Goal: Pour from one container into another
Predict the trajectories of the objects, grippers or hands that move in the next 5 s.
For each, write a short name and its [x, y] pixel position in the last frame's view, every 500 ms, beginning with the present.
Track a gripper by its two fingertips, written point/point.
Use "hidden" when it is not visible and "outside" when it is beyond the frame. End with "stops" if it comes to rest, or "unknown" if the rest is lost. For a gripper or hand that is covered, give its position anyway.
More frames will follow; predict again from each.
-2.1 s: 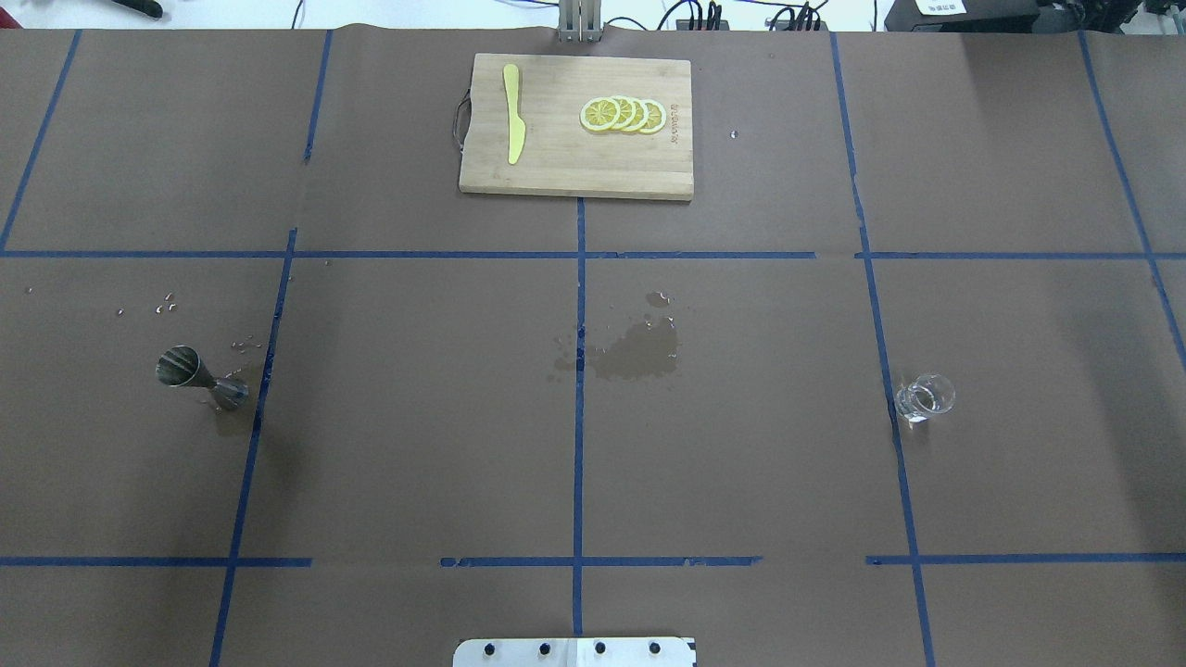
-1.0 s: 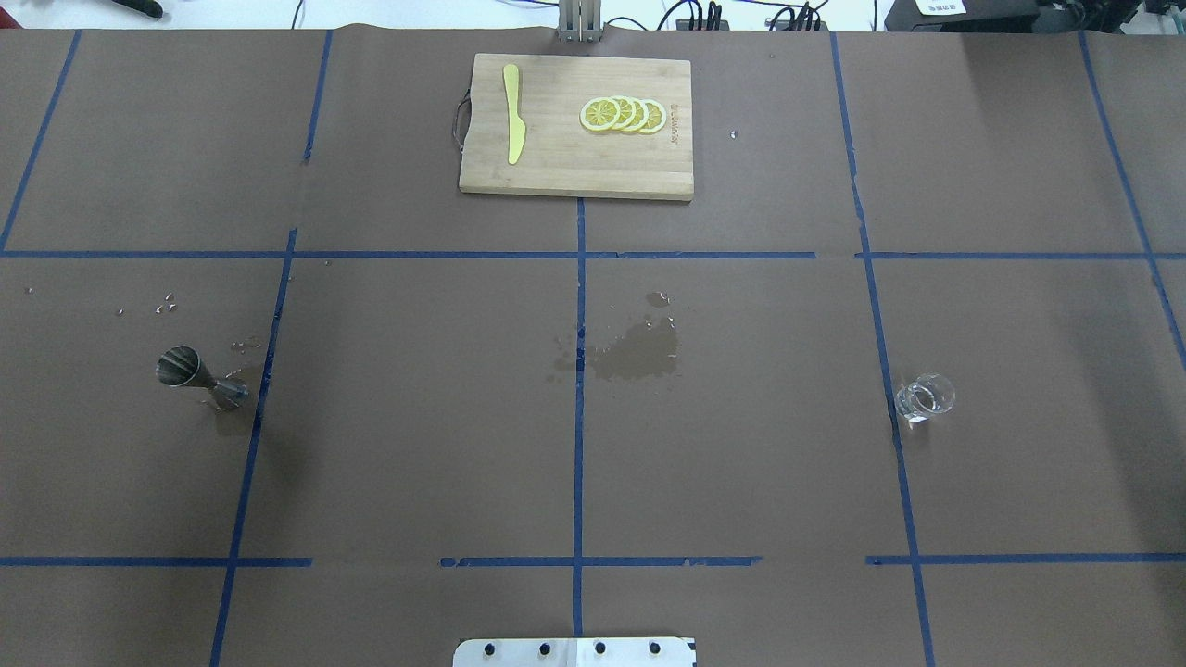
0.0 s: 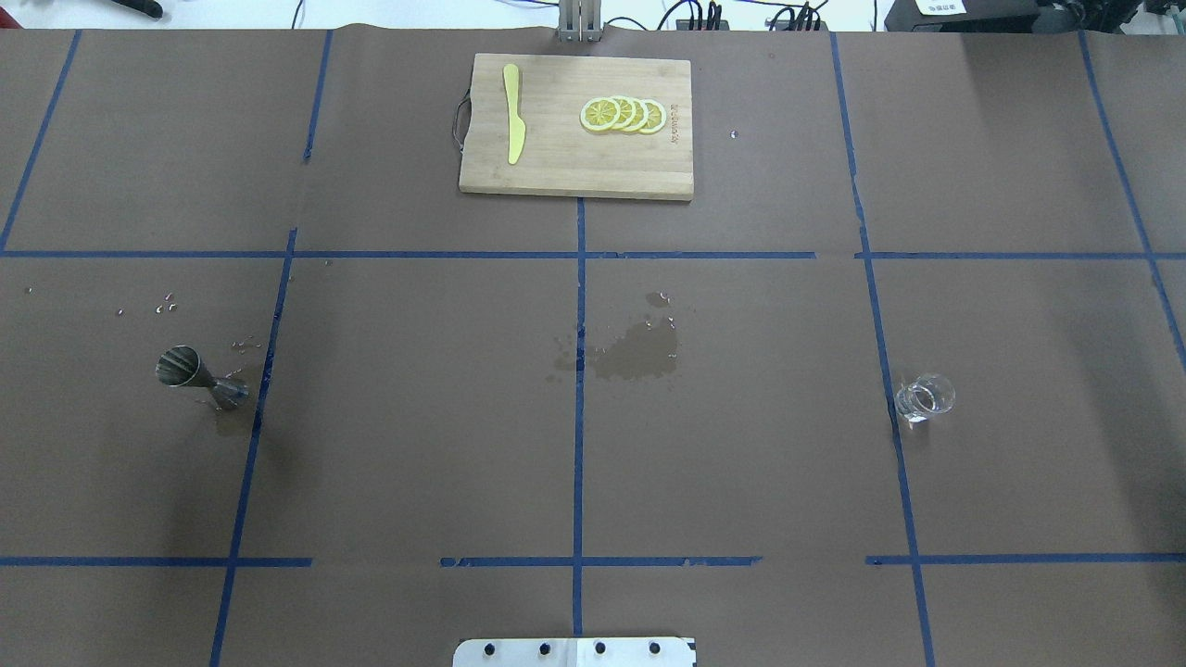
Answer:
robot's left gripper: outside outside outside outside/[24, 232] [15, 241]/[78, 257] [76, 291]/[141, 306] [126, 334]/[192, 351] [154, 354]/[221, 371] [176, 368]/[241, 386] [185, 371]/[243, 387] [208, 371]/[232, 377]

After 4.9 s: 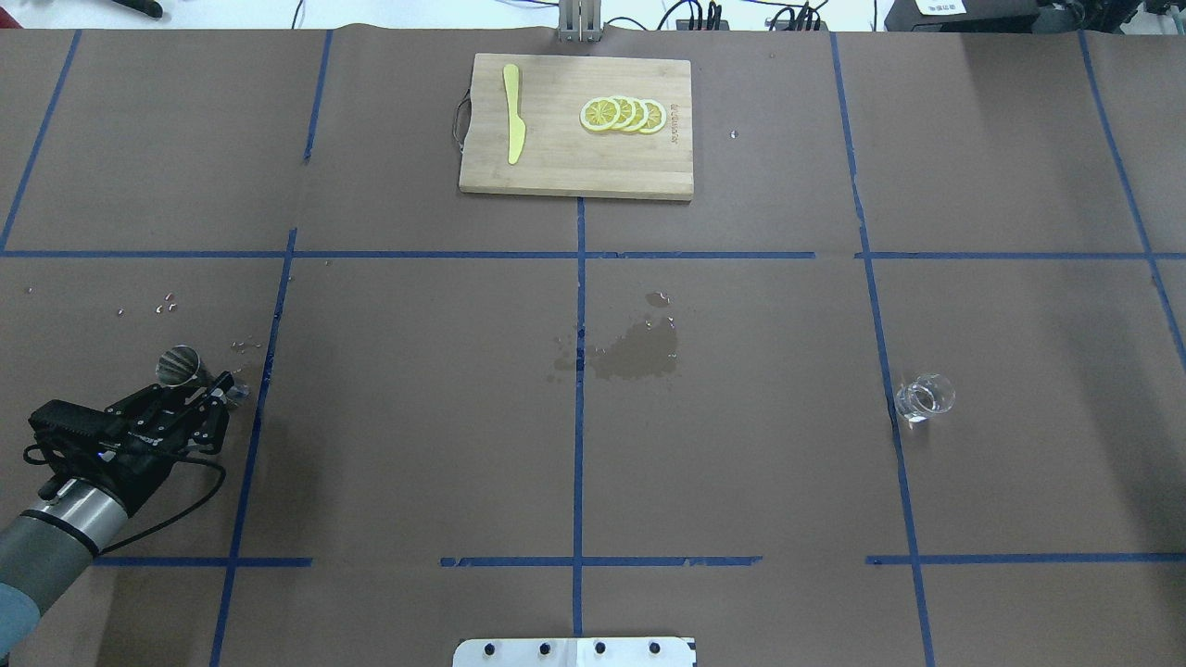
steel jigger: [200, 378] [199, 377] [194, 374] [189, 371] [197, 371] [244, 351] [386, 299] [520, 269] [573, 285] [585, 291] [589, 293]
robot's left gripper: [208, 371]/[232, 377] [209, 372]/[230, 377] [209, 369]/[223, 373] [199, 366]/[214, 372] [217, 367]/[229, 379] [260, 347]/[266, 364] [417, 287]/[421, 303] [528, 274]/[532, 290] [579, 297]/[583, 313] [593, 301]/[597, 317] [592, 302]/[596, 318]
robot's right gripper: outside outside outside outside outside outside outside outside [1174, 256]/outside [1049, 307]/[1126, 303] [970, 351]/[1046, 349]

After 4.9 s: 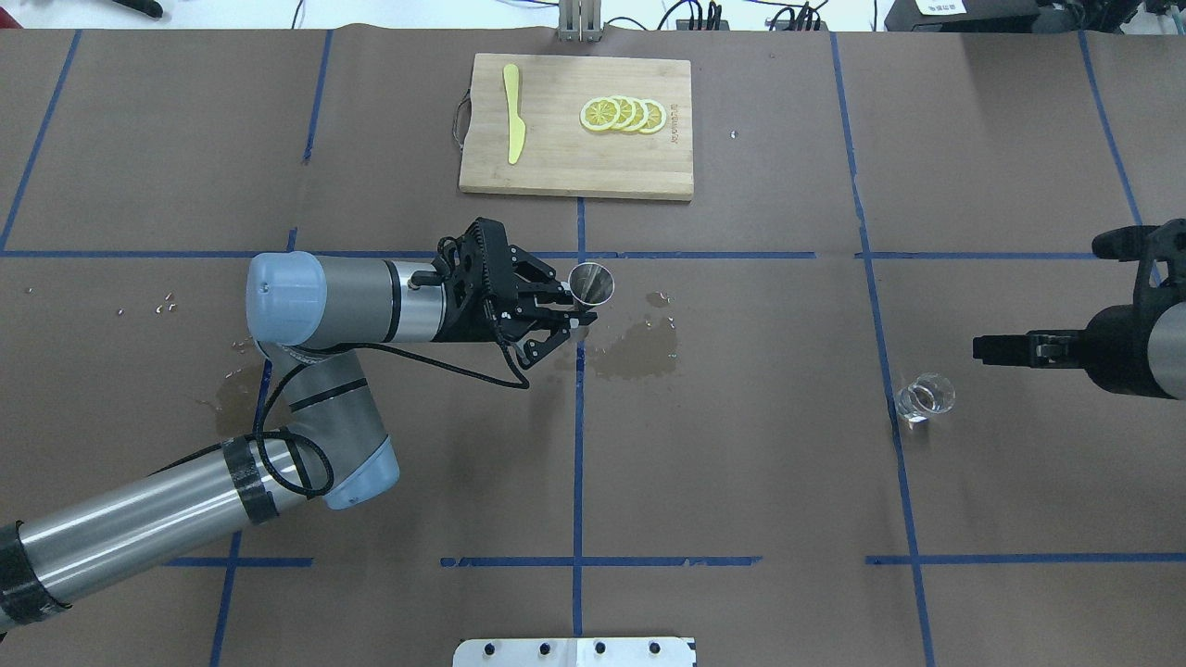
small clear glass cup: [925, 398] [925, 398] [925, 398] [925, 398] [925, 398] [925, 398] [925, 398] [921, 397] [918, 391] [911, 373] [868, 359]
robot's right gripper: [978, 347]/[1054, 345] [927, 380]/[1004, 376] [914, 383]/[991, 379] [909, 387]/[984, 382] [896, 396]/[968, 392] [891, 397]/[960, 393] [887, 394]/[949, 391] [896, 389]/[934, 387] [893, 384]/[931, 380] [887, 369]/[926, 360] [844, 358]/[881, 344]

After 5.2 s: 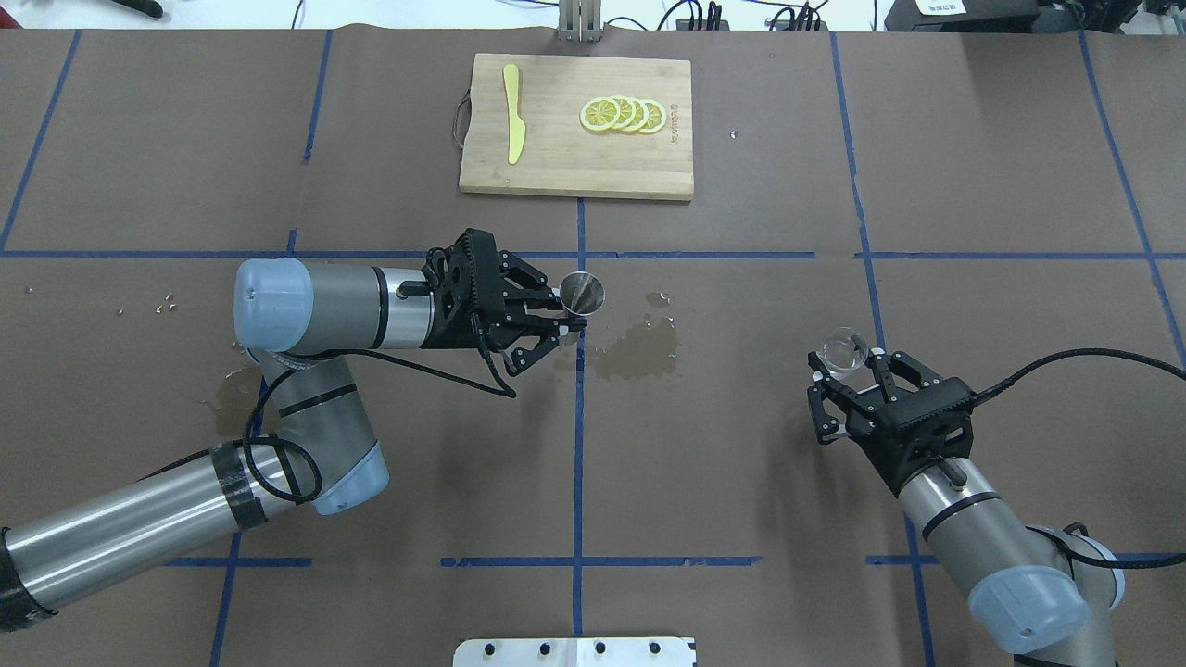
small clear glass cup: [841, 354] [780, 330] [718, 305] [665, 285] [650, 282] [635, 280] [628, 282] [625, 285] [623, 287] [619, 290] [615, 295]
robot's right gripper: [812, 353]/[849, 338] [757, 327]/[793, 308] [705, 303]/[745, 282] [646, 290]/[685, 267] [637, 288]/[675, 262] [625, 285]/[661, 258] [620, 291]/[655, 265] [618, 295]/[652, 268] [622, 295]/[653, 265] [624, 288]/[648, 255] [626, 287]/[645, 253]

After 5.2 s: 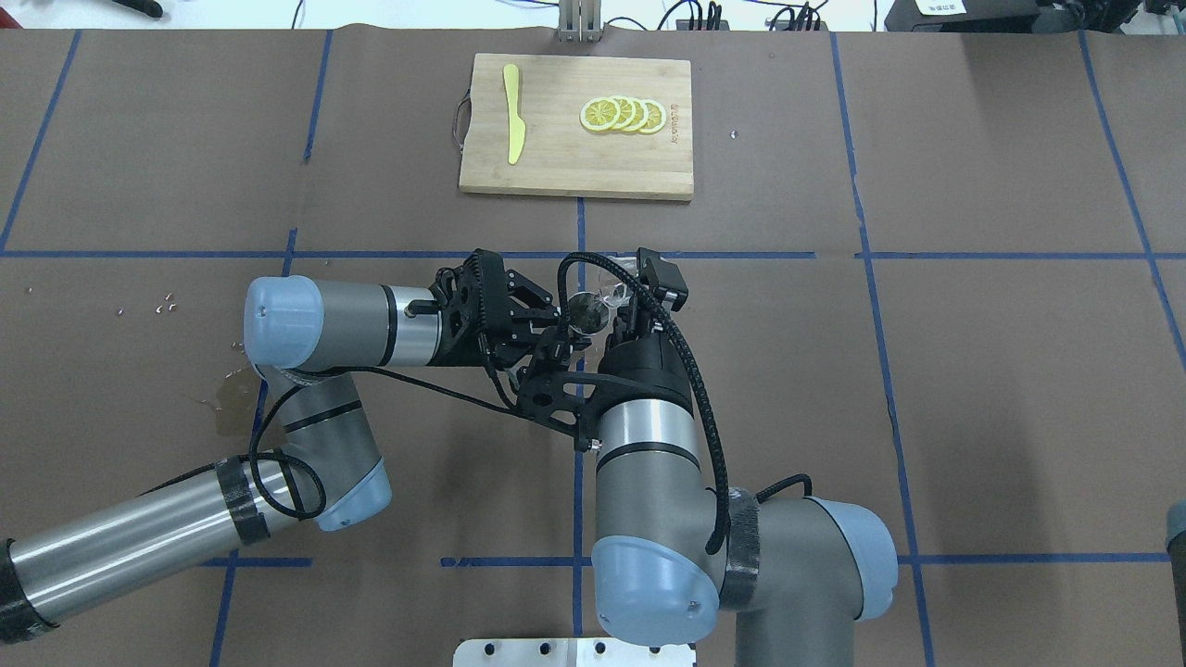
steel jigger: [586, 319] [586, 319] [586, 319] [586, 319] [586, 319] hidden hidden [567, 309] [499, 306] [384, 318] [248, 327]
small clear glass cup: [613, 296] [612, 298] [611, 298] [609, 294] [602, 278] [619, 265] [663, 252] [714, 243] [771, 244] [792, 243] [795, 243]
robot's left gripper: [588, 327]/[591, 344] [588, 327]/[591, 344] [588, 327]/[591, 344] [588, 327]/[591, 343] [588, 326]/[591, 343] [587, 327]/[590, 343] [584, 326]/[587, 342] [572, 314]/[576, 330] [521, 311]/[525, 327] [403, 322]/[407, 338] [258, 327]/[265, 342]
robot's right gripper: [627, 286]/[644, 252] [628, 286]/[643, 251] [628, 286]/[643, 251] [620, 283]/[637, 247] [606, 274]/[630, 239] [587, 273]/[621, 240] [619, 260]/[660, 237] [695, 250]/[736, 230] [749, 248]/[790, 229] [765, 248]/[805, 229] [766, 247]/[807, 228]

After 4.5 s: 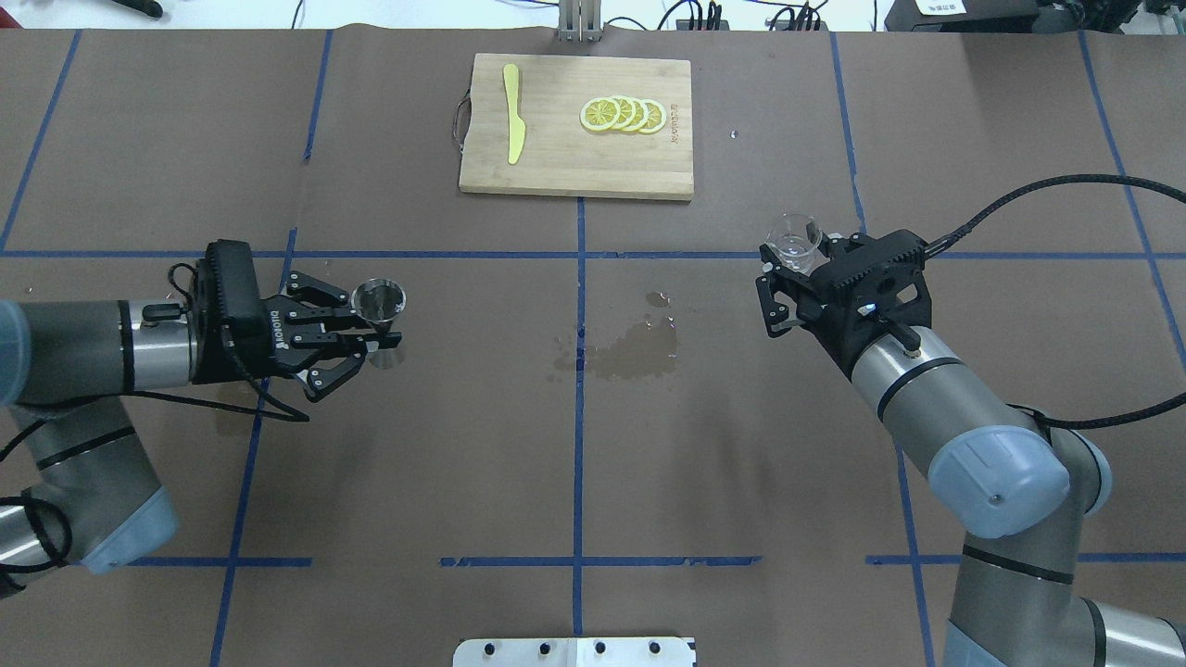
steel jigger: [380, 319] [244, 327] [159, 319] [151, 332] [142, 345] [134, 358] [147, 362] [162, 368] [181, 383] [196, 388] [202, 389]
robot's left gripper: [398, 322]/[402, 338] [252, 327]/[259, 341] [183, 323]/[194, 335] [182, 352]/[195, 361] [156, 352]/[171, 360] [147, 352]/[163, 358] [163, 358]/[179, 364] [175, 364]/[190, 369] [198, 379]/[212, 385] [206, 381]/[220, 387] [218, 383]/[232, 388]

